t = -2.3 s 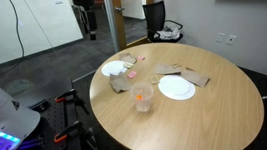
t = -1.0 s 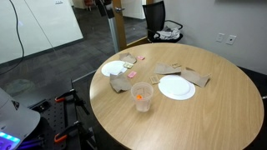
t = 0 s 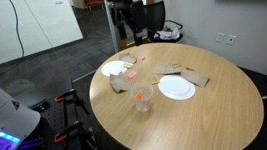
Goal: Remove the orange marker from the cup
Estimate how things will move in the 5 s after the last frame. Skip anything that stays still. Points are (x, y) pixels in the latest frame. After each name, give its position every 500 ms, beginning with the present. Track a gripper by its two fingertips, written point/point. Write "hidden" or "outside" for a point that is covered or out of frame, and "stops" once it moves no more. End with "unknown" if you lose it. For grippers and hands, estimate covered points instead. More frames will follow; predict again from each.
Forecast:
orange marker: (141, 100) (141, 100) (141, 100) (141, 100) (141, 100) (141, 100) (141, 100) (141, 100) (144, 100) (145, 95) (142, 74)
gripper: (140, 45)/(125, 39) (142, 68)/(128, 60) (146, 84)/(132, 76) (145, 90)/(137, 85) (149, 91)/(140, 86) (148, 96)/(140, 91) (146, 99)/(138, 94) (146, 100)/(139, 96) (146, 99)/(143, 97) (147, 95)/(144, 93) (141, 81)/(137, 80)

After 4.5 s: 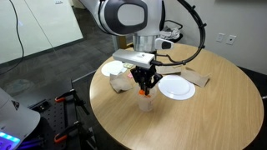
orange marker: (145, 95) (142, 73) (139, 51) (135, 29) (131, 25) (129, 32) (132, 39) (136, 44) (140, 46) (141, 53) (142, 60)
gripper: (147, 94)/(144, 92) (141, 80)/(137, 78) (139, 49)/(135, 48) (135, 27)/(132, 27) (130, 24)/(128, 23) (128, 31)/(126, 30) (129, 42)/(127, 41) (138, 43)/(136, 42) (139, 45)/(137, 44) (140, 53)/(139, 52) (141, 60)/(140, 59)

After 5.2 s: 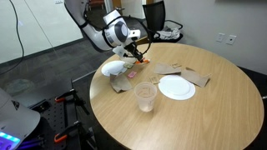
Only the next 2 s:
gripper: (142, 61)/(140, 61) (144, 62)/(139, 59) (141, 53)/(133, 49) (133, 46)/(126, 42) (127, 43)/(121, 39)

